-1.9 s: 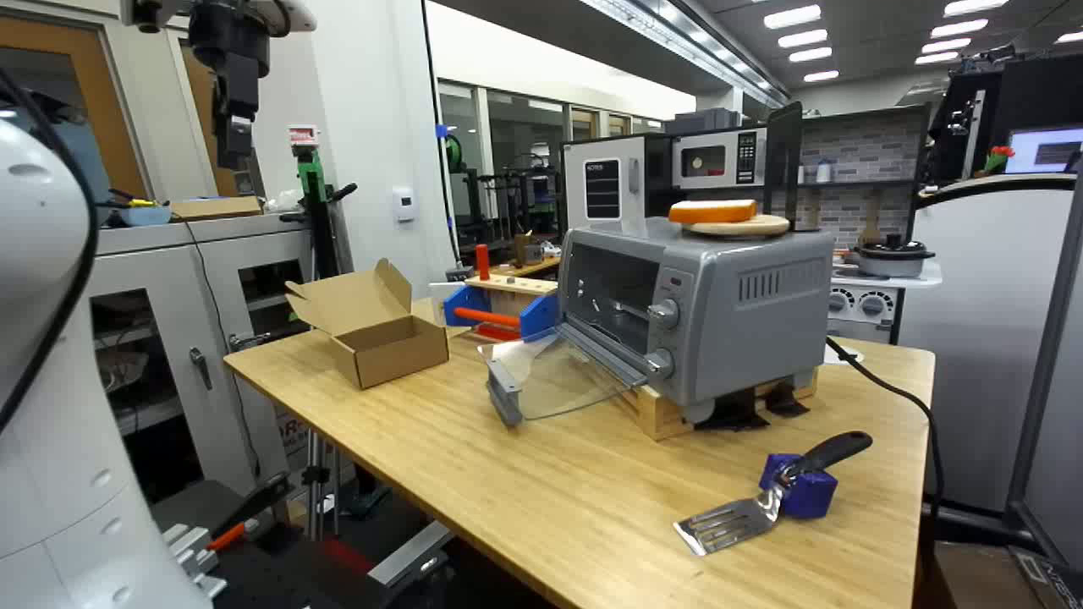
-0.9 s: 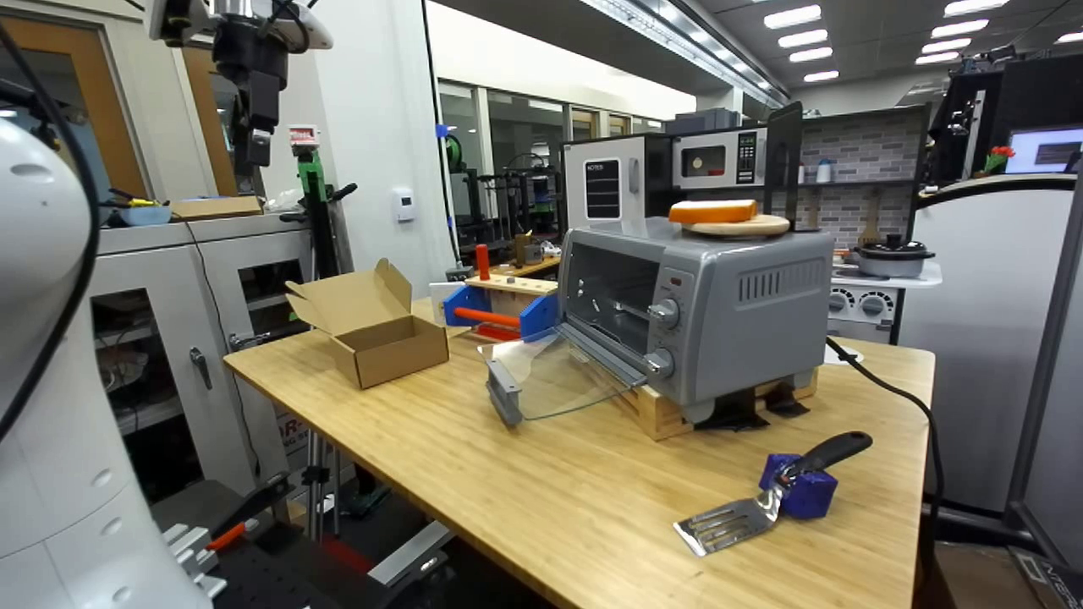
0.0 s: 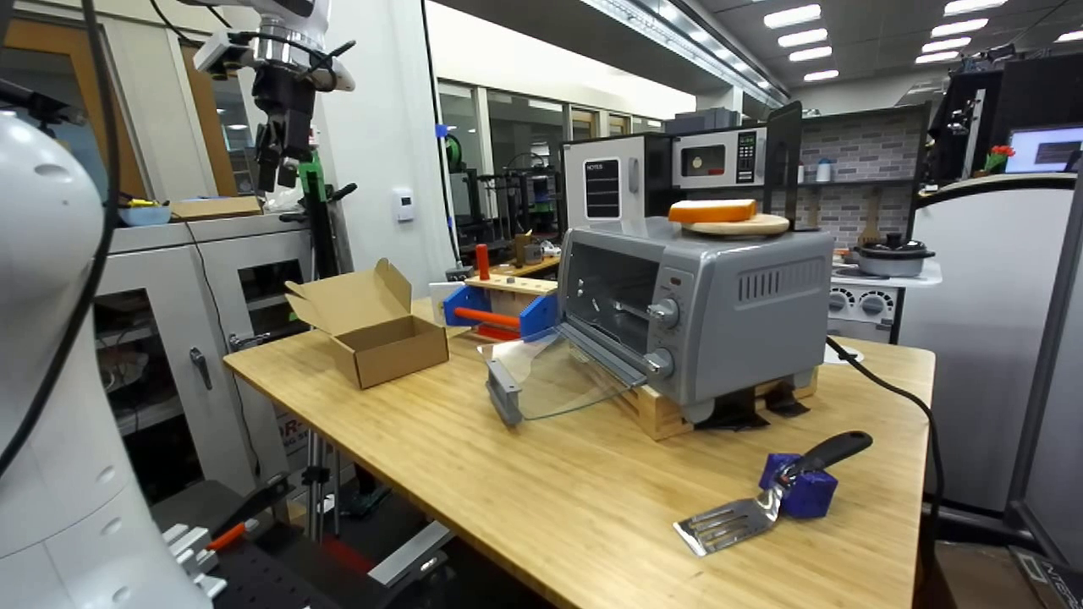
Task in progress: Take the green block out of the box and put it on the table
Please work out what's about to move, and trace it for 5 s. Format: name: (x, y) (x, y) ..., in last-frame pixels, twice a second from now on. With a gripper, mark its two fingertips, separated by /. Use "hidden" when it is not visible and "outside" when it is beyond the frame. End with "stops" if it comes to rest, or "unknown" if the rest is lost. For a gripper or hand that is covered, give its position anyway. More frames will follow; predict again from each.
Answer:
gripper: (290, 187)/(269, 190) (296, 186)/(270, 190) (344, 173)/(309, 178) (365, 184)/(328, 188) (368, 183)/(331, 188) (374, 182)/(337, 186) (382, 185)/(346, 188) (381, 186)/(345, 189) (386, 200)/(349, 203) (383, 214)/(347, 216) (373, 228)/(338, 227)

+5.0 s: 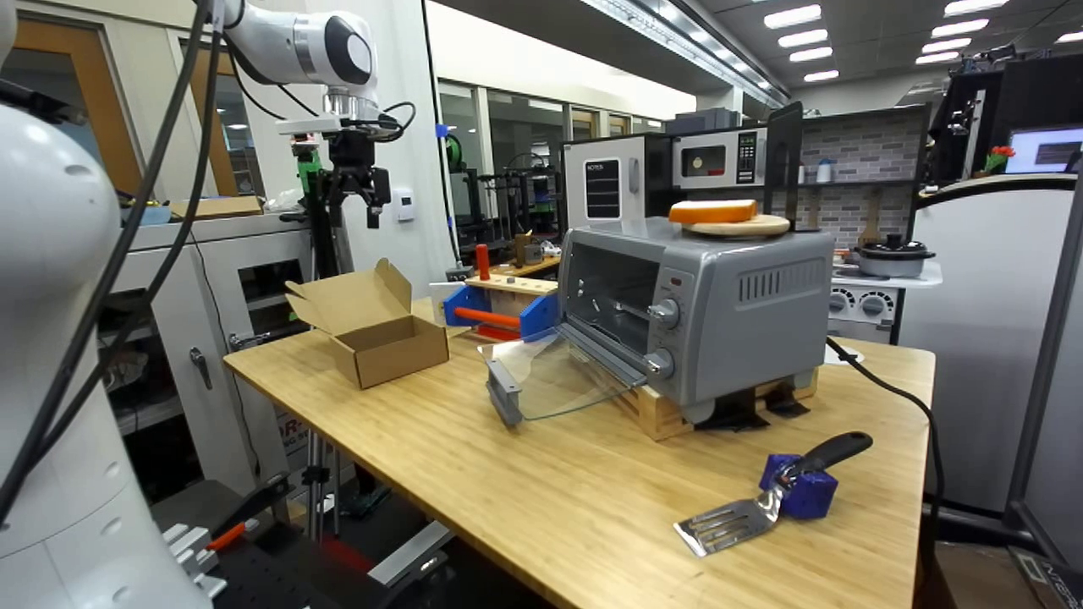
gripper: (373, 228)/(338, 227) (373, 227)/(338, 225) (373, 227)/(338, 225) (381, 232)/(346, 230) (393, 258)/(361, 255) (392, 270)/(359, 266) (392, 270)/(359, 267) (392, 270)/(359, 267) (396, 288)/(364, 284) (392, 305)/(362, 299) (392, 312)/(362, 305)

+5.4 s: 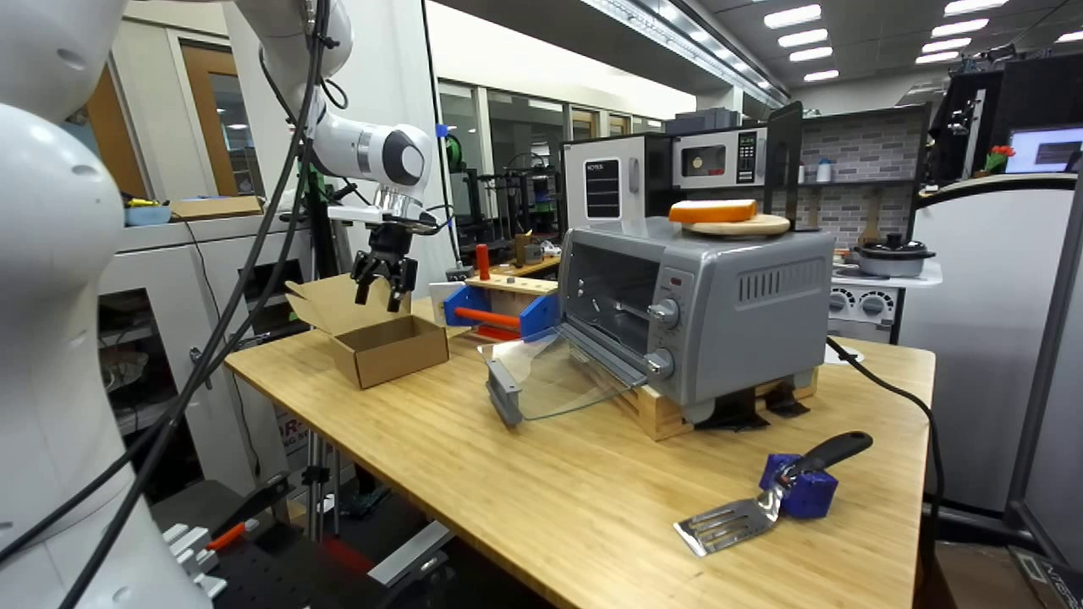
gripper: (393, 312)/(362, 305) (392, 313)/(361, 306) (401, 335)/(371, 327) (421, 339)/(390, 331) (418, 342)/(387, 334) (411, 348)/(379, 339) (399, 353)/(367, 343) (401, 354)/(369, 344) stops

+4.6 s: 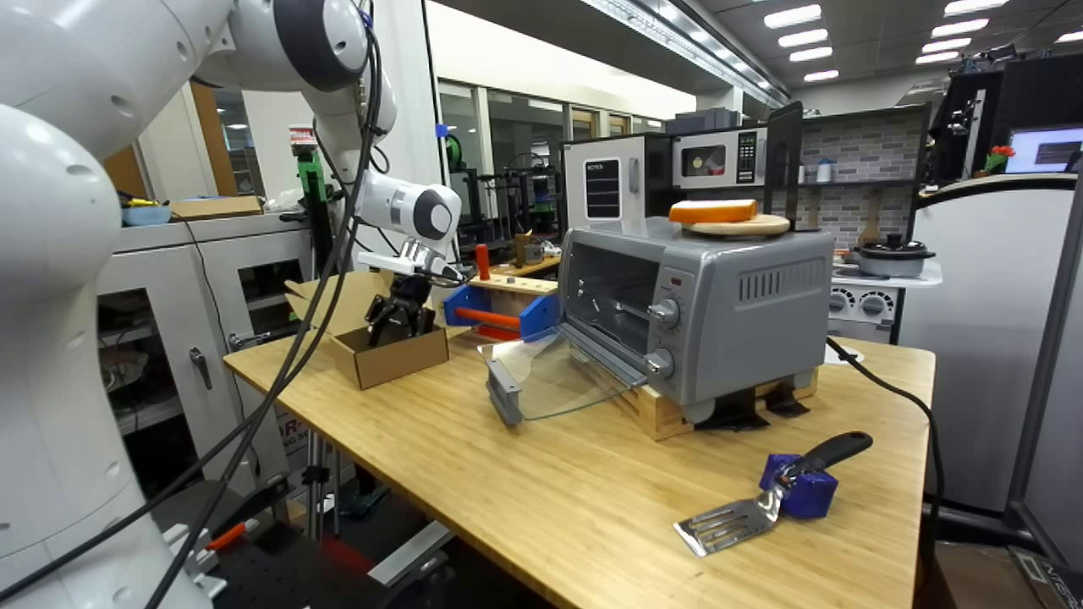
gripper: (405, 358)/(372, 347) (404, 361)/(372, 350) (406, 361)/(373, 350) (409, 363)/(376, 352) (413, 366)/(380, 354) (412, 366)/(381, 355) (402, 366)/(386, 360) (399, 366)/(388, 361) (392, 363)/(381, 358) (384, 343)/(372, 339) (381, 326)/(368, 322)

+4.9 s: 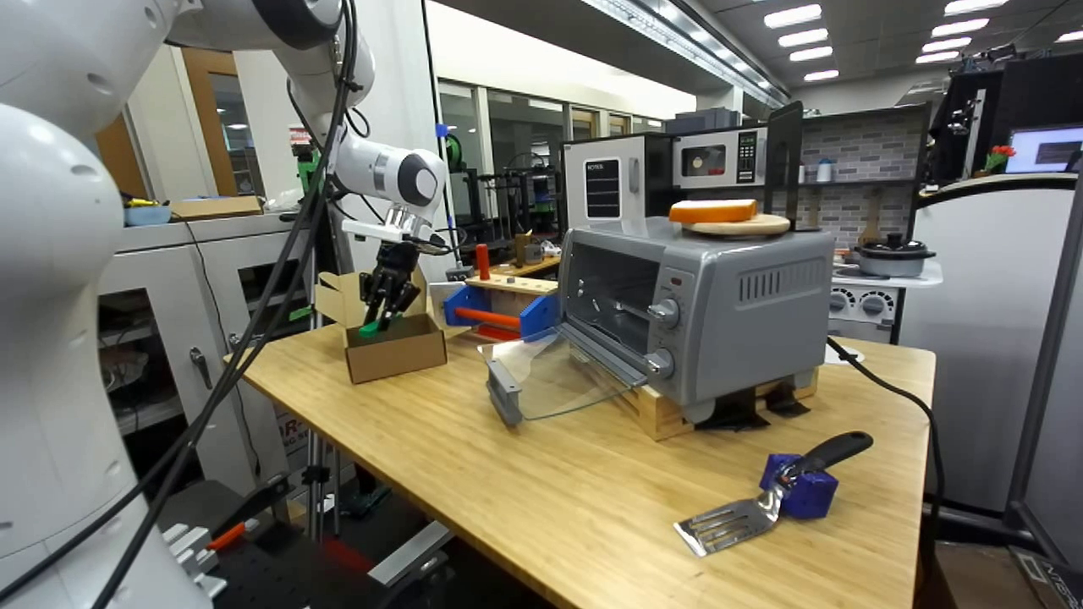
green block: (379, 325) (376, 321) (387, 337) (398, 345) (403, 365) (406, 381) stops
gripper: (382, 330)/(370, 327) (377, 322)/(366, 319) (384, 345)/(376, 341) (393, 350)/(387, 345) (403, 372)/(399, 367) (399, 390)/(395, 384) (398, 387)/(394, 380) (395, 381)/(385, 363) stops

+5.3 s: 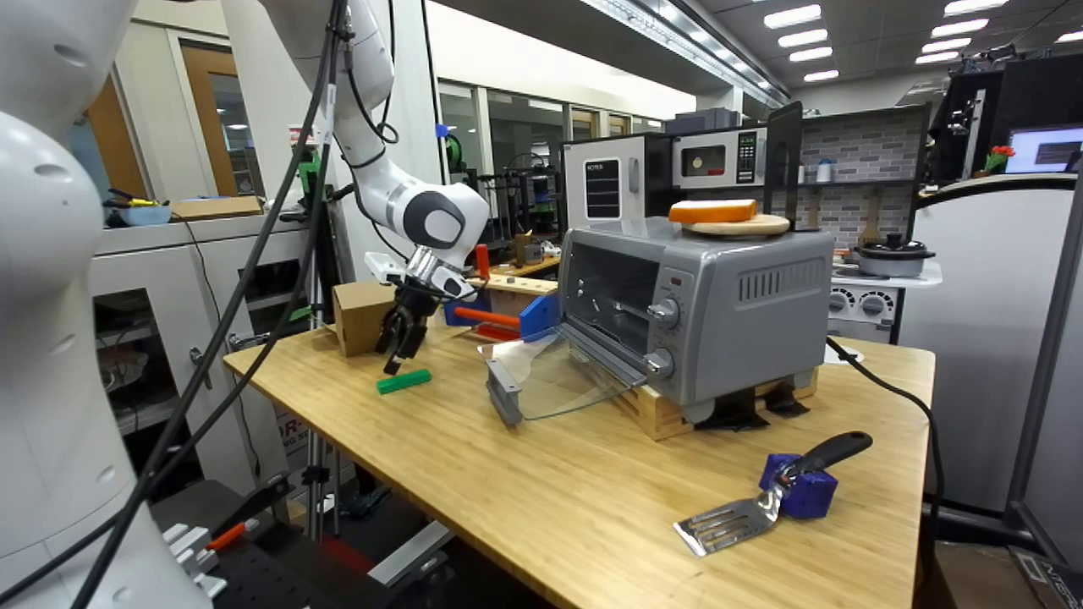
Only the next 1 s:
gripper: (390, 374)/(379, 354) (378, 347)/(365, 328) (342, 314)/(328, 295)

